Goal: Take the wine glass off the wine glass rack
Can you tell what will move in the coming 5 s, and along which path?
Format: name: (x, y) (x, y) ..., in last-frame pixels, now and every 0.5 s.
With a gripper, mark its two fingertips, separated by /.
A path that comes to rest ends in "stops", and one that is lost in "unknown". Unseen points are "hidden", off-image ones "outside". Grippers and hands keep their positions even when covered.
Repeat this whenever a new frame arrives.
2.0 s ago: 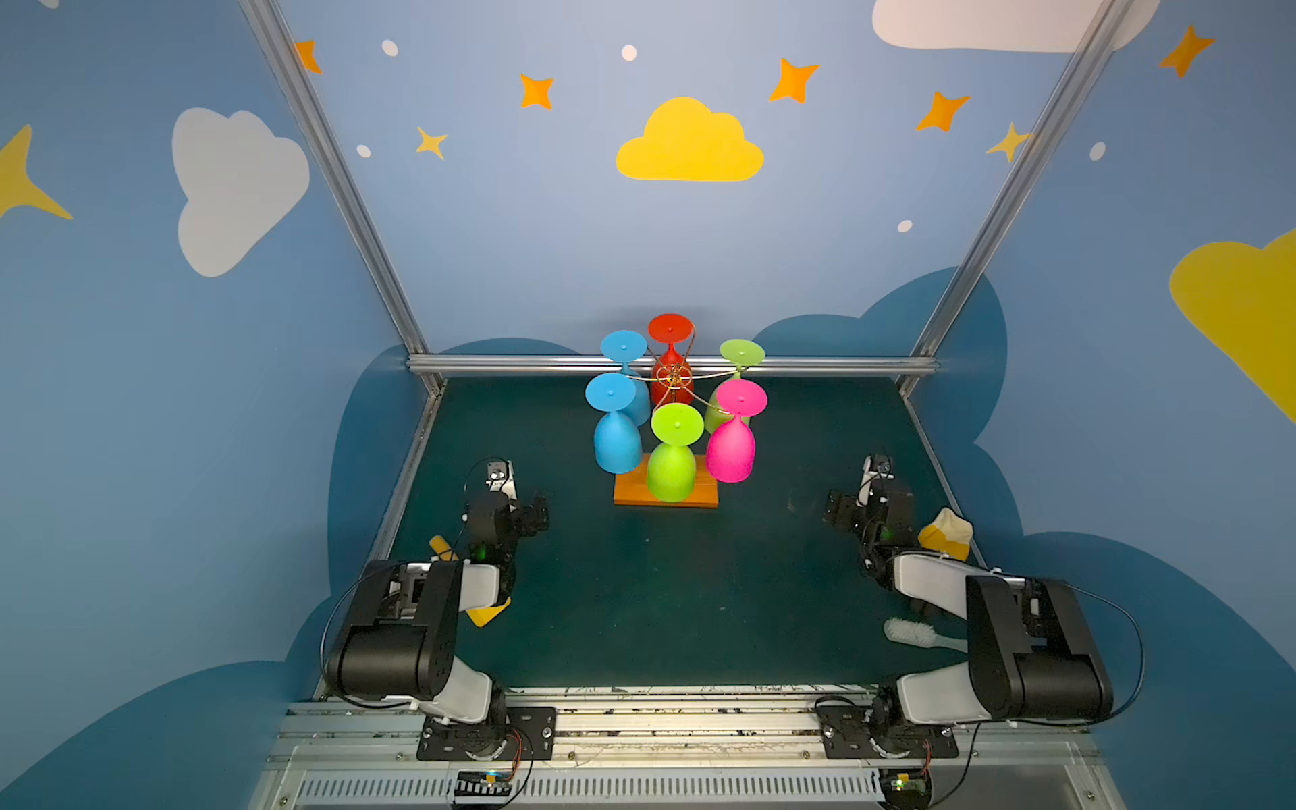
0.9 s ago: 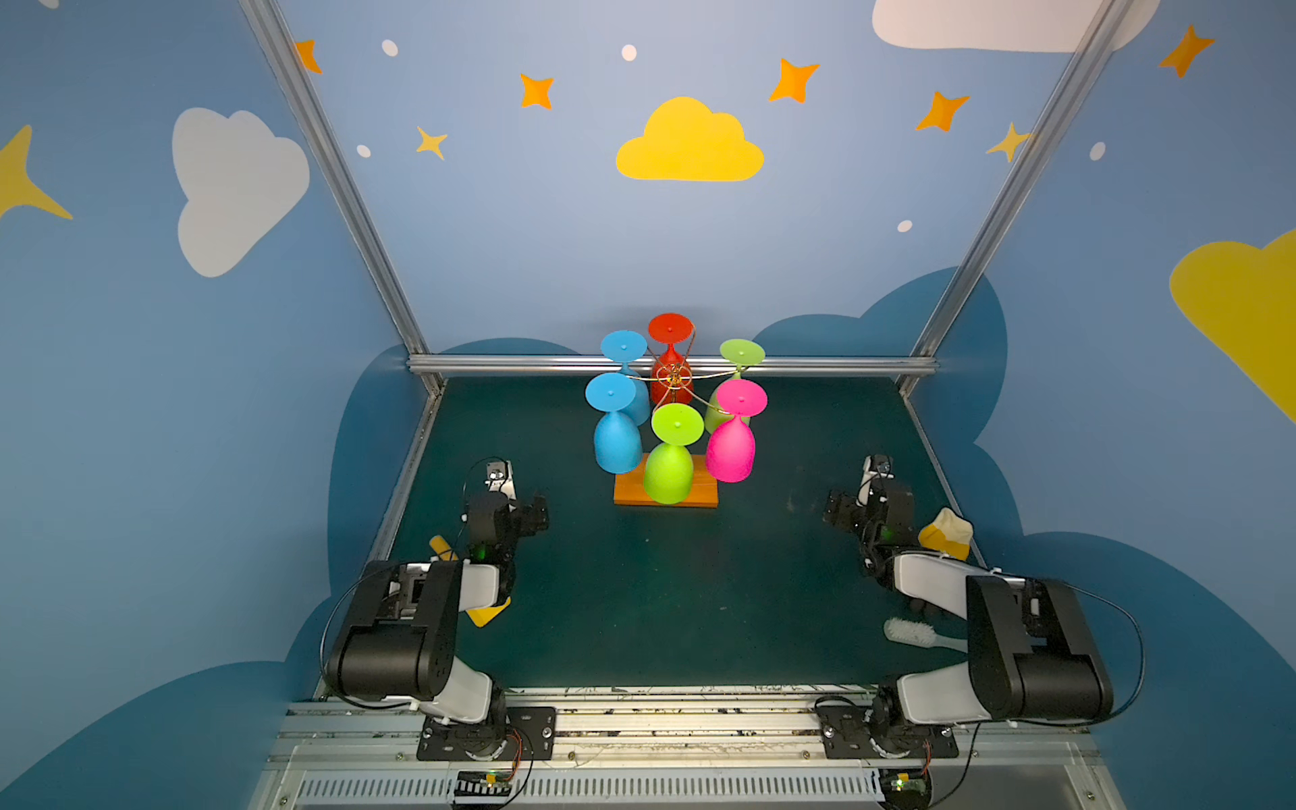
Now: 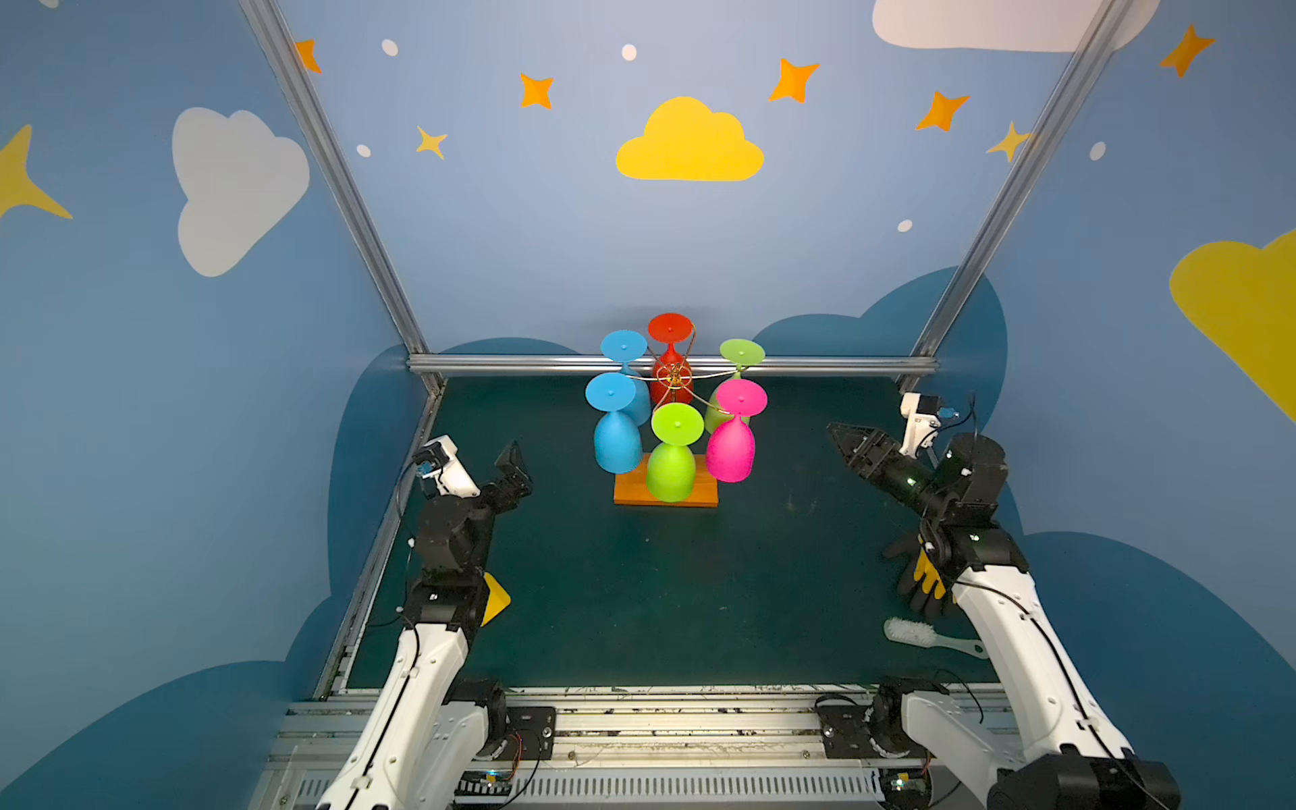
pink plastic wine glass: (735, 433) (735, 433) (729, 427) (729, 413) (728, 416) (727, 419) (719, 417) (719, 406) (731, 398) (743, 401) (789, 396)
left gripper: (514, 441)/(516, 446) (526, 446)/(529, 450) (531, 450)/(533, 454) (531, 450)/(533, 454) (530, 450)/(532, 454) (529, 450)/(531, 454) (525, 452)/(527, 456) (521, 453)/(523, 457) (519, 454)/(521, 458) (514, 448)/(518, 452) (541, 407)/(549, 414)
right gripper: (830, 423)/(826, 429) (774, 401)/(772, 409) (749, 397)/(747, 405) (747, 393)/(745, 399) (747, 394)/(745, 400) (747, 397)/(745, 403) (737, 394)/(735, 398) (735, 382)/(733, 386) (748, 373)/(746, 377) (763, 377)/(761, 381) (801, 385)/(799, 389)

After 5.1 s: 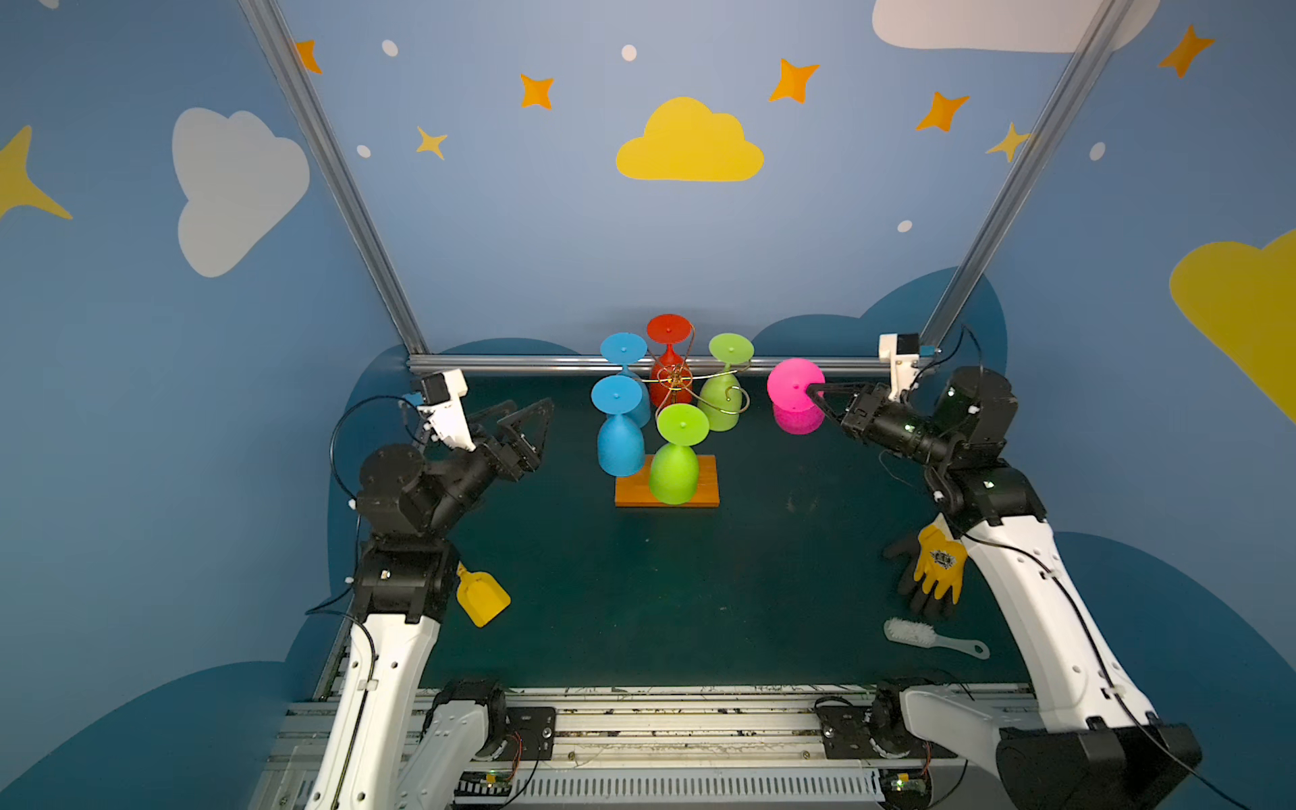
pink plastic wine glass: (798, 395) (782, 364) (729, 366) (700, 375) (671, 362) (654, 356) (658, 358) (661, 357) (664, 356) (664, 355) (690, 345)
left gripper: (547, 399)/(555, 407) (632, 394)/(640, 405) (682, 398)/(689, 409) (695, 390)/(698, 395) (665, 369)/(667, 373) (647, 356)/(649, 360) (648, 355)/(650, 359) (646, 349)/(648, 353) (644, 347)/(646, 351) (641, 340)/(643, 345) (630, 348)/(634, 356)
right gripper: (808, 387)/(806, 391) (792, 371)/(790, 375) (740, 382)/(738, 386) (711, 391)/(709, 396) (730, 376)/(722, 395) (735, 370)/(718, 399) (723, 372)/(696, 403) (698, 338)/(674, 393) (683, 332)/(656, 391) (679, 335)/(652, 388) (708, 336)/(684, 382)

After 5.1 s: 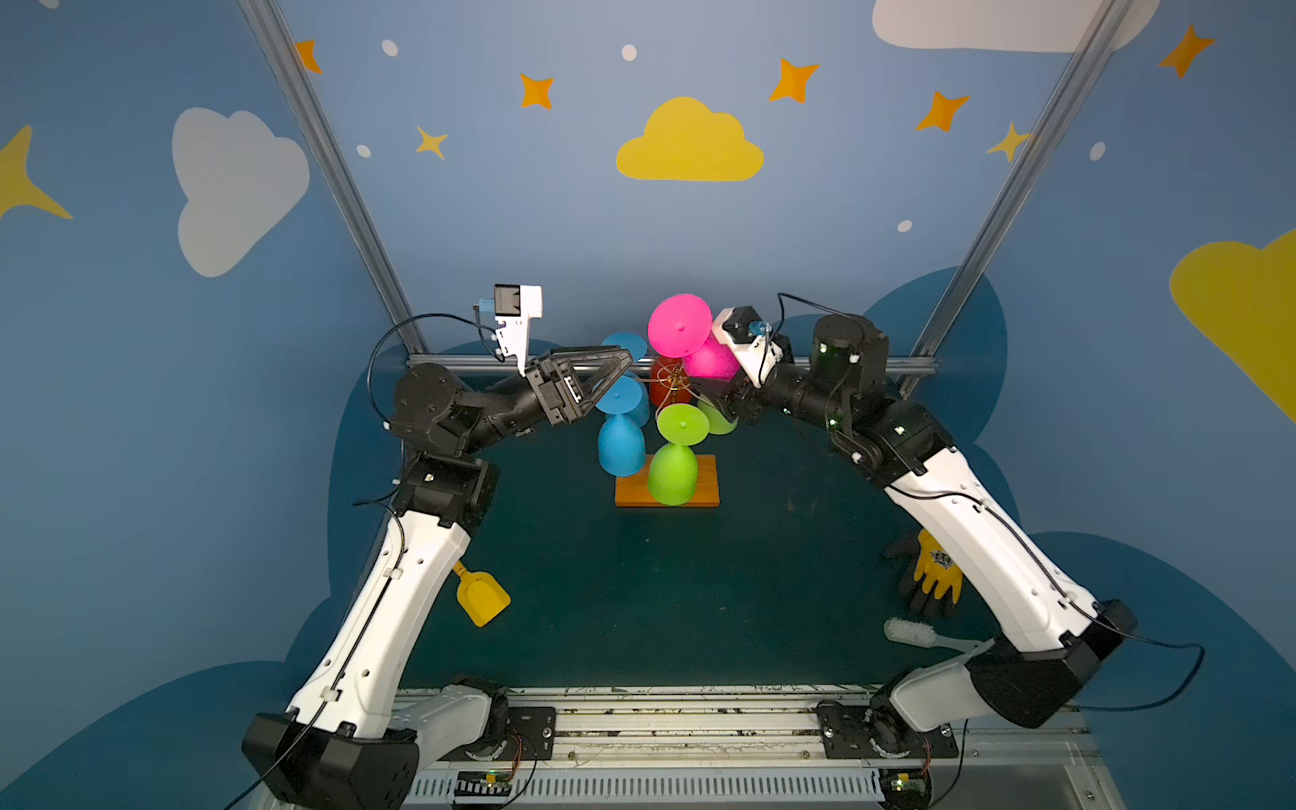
pink plastic wine glass: (697, 342) (703, 356) (706, 370) (697, 382) (697, 383) (701, 386) (699, 389) (697, 390) (694, 389) (703, 377) (797, 366)
left gripper: (628, 350)/(632, 358) (635, 342)/(654, 372) (642, 338)/(672, 382) (654, 347)/(671, 374) (659, 352)/(666, 362) (648, 359)/(652, 364) (628, 367)/(632, 371) (626, 368)/(630, 372) (623, 369)/(628, 373) (612, 364)/(638, 379) (579, 371)/(598, 382)
right gripper: (715, 336)/(693, 381) (724, 350)/(698, 394) (729, 364)/(701, 409) (721, 377)/(697, 419) (723, 377)/(697, 419) (740, 379)/(710, 418) (792, 380)/(762, 409) (776, 386)/(765, 399) (751, 387)/(747, 397) (757, 376)/(751, 388) (844, 370)/(840, 379)

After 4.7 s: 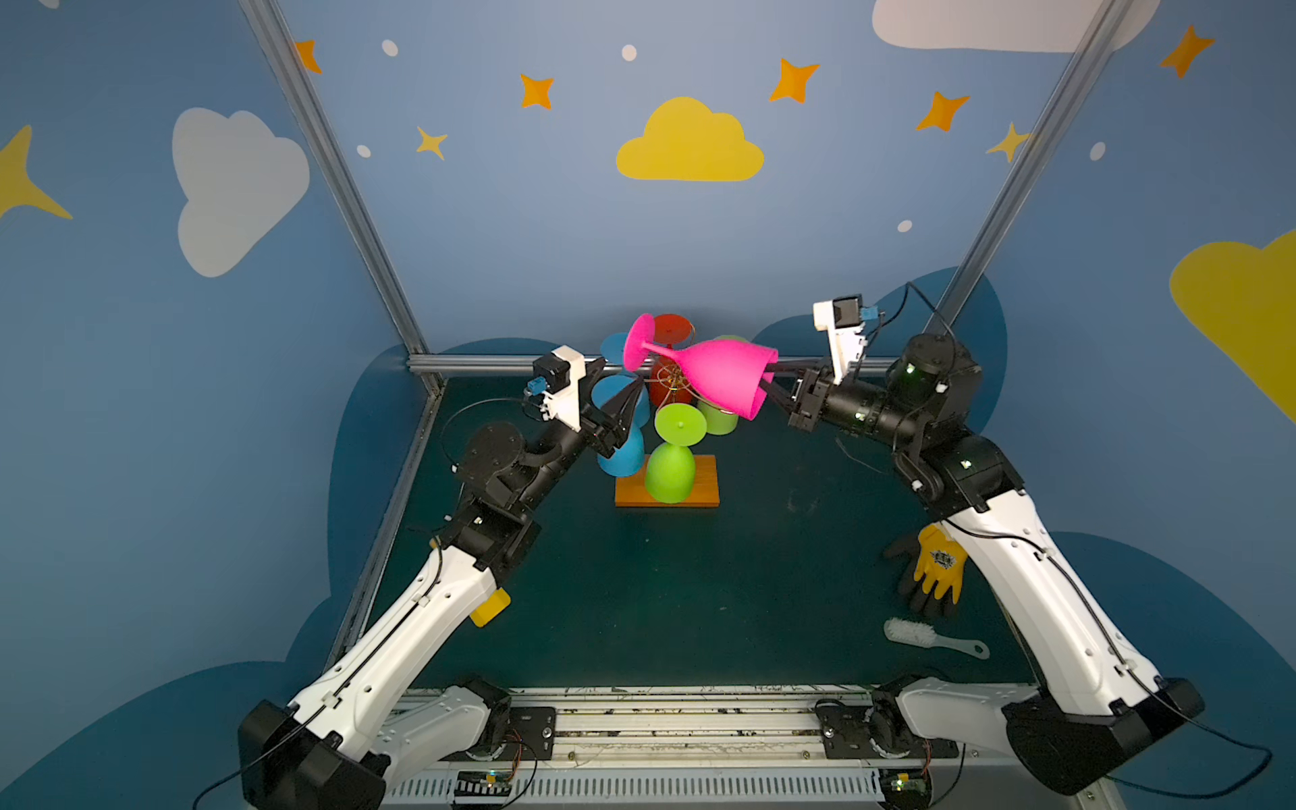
pink plastic wine glass: (711, 369) (855, 364) (829, 383) (804, 402) (783, 418) stops
left gripper: (605, 360)/(644, 383) (561, 379)/(567, 381) (542, 397)/(547, 400) (523, 416)/(528, 418) (508, 432)/(512, 434) (504, 433)/(508, 435) (502, 433)/(506, 435) (501, 433)/(505, 435) (499, 433)/(503, 435) stops
right gripper: (765, 369)/(759, 383) (897, 371)/(893, 377) (861, 383)/(857, 389) (825, 395)/(821, 401) (795, 405)/(791, 411) (790, 406)/(786, 411) (792, 404)/(786, 410) (813, 372)/(809, 382) (813, 381)/(809, 391) (770, 425)/(766, 434) (720, 434)/(718, 442)

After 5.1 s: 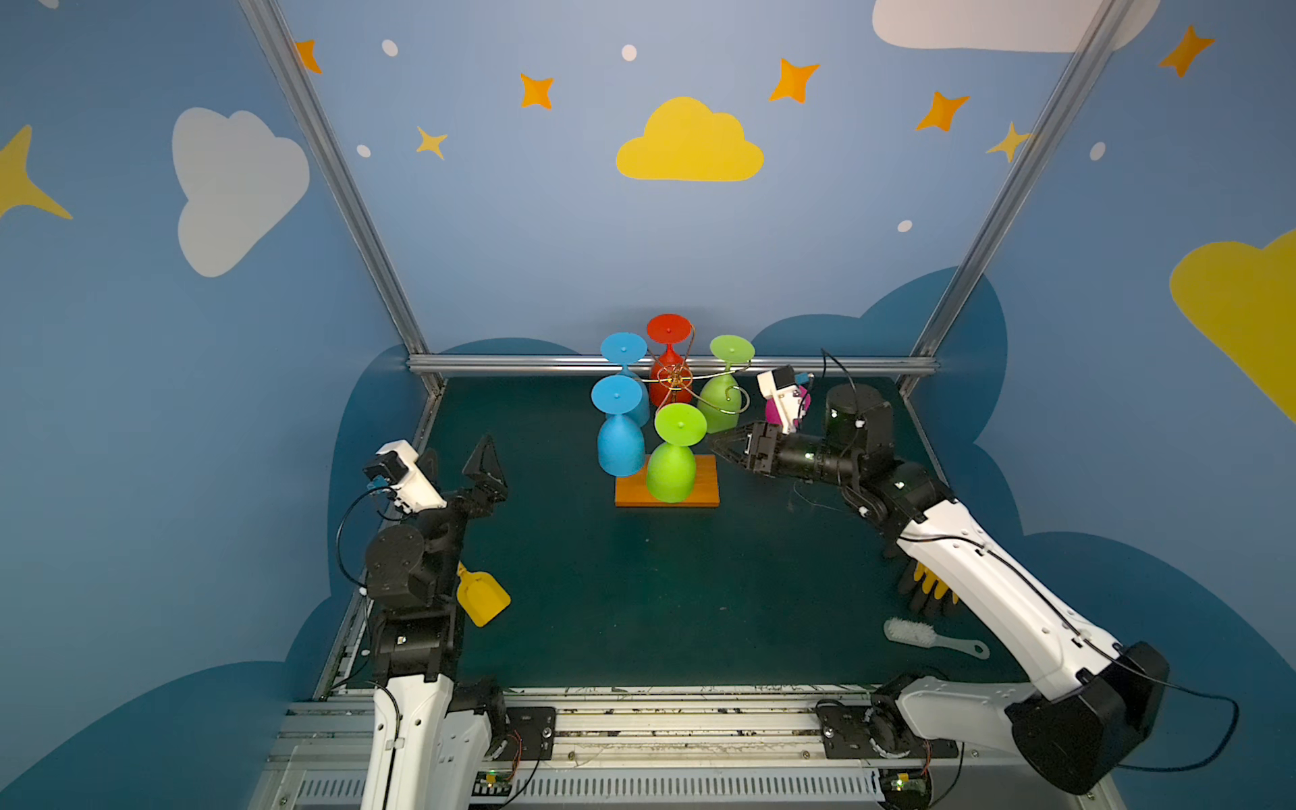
lime green plastic wine glass: (674, 456) (678, 450) (684, 439) (683, 438) (684, 427) (684, 425) (680, 429) (675, 435) (671, 434) (666, 427) (674, 421)
right gripper: (711, 433)/(709, 441) (696, 422)/(694, 428) (691, 417)/(688, 421) (689, 416)/(687, 420) (695, 405)/(693, 409) (697, 401)/(695, 405) (690, 405)/(688, 409) (683, 411)/(681, 415) (677, 410)/(675, 414) (674, 401)/(672, 405) (682, 393)/(680, 397)

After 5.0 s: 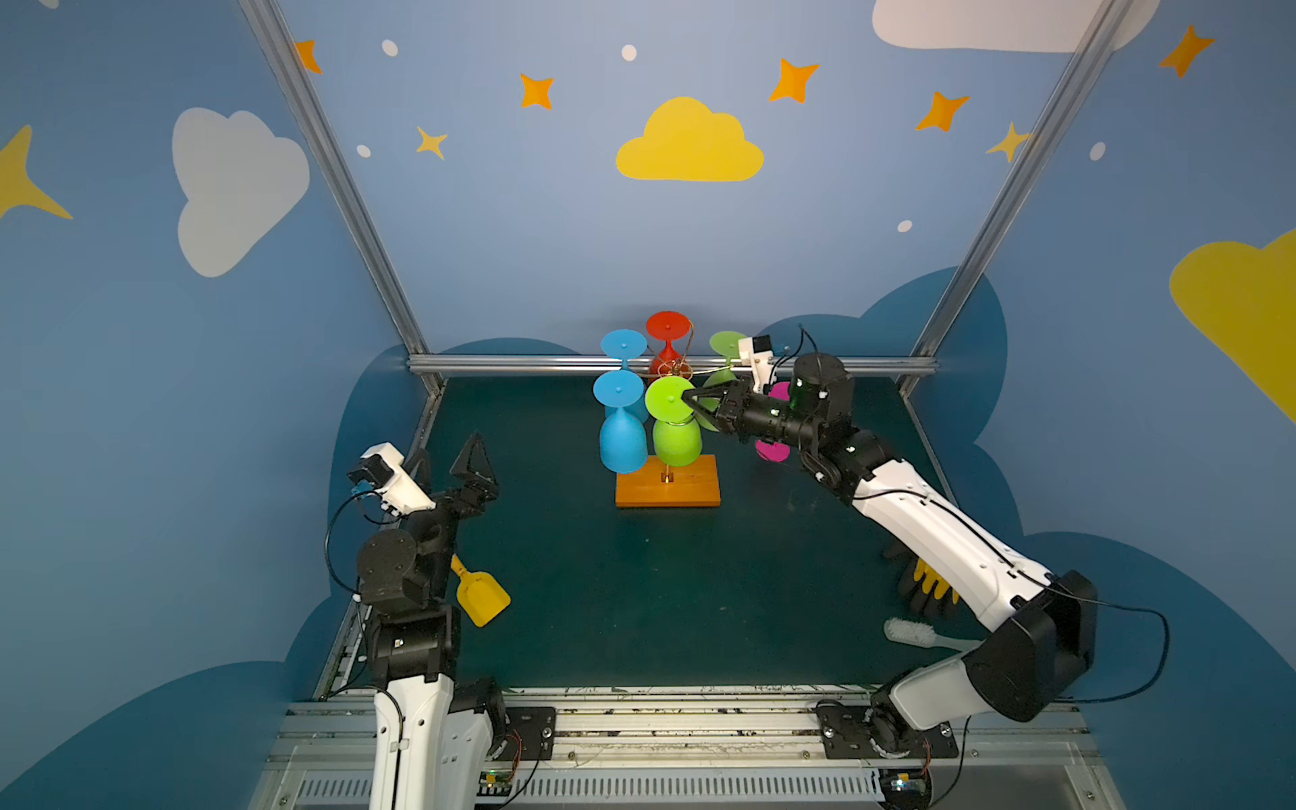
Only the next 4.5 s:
lime green plastic wine glass: (674, 421) (693, 409) (699, 417) (717, 435) (757, 411) (802, 375) (790, 359) (741, 357) (716, 358) (703, 365)
left gripper: (476, 431)/(480, 433) (476, 431)/(480, 433) (476, 431)/(480, 433) (476, 431)/(480, 433) (509, 408)/(518, 414) (550, 380)/(566, 390) (607, 370)/(622, 381) (674, 372)/(682, 381) (705, 374)/(708, 379) (696, 369)/(698, 373)
right gripper: (682, 393)/(680, 397) (699, 385)/(697, 389) (707, 395)/(705, 399) (727, 415)/(725, 419) (765, 396)/(763, 400) (807, 368)/(805, 372) (795, 359)/(793, 363) (746, 364)/(744, 369) (724, 367)/(722, 372) (731, 368)/(725, 382)

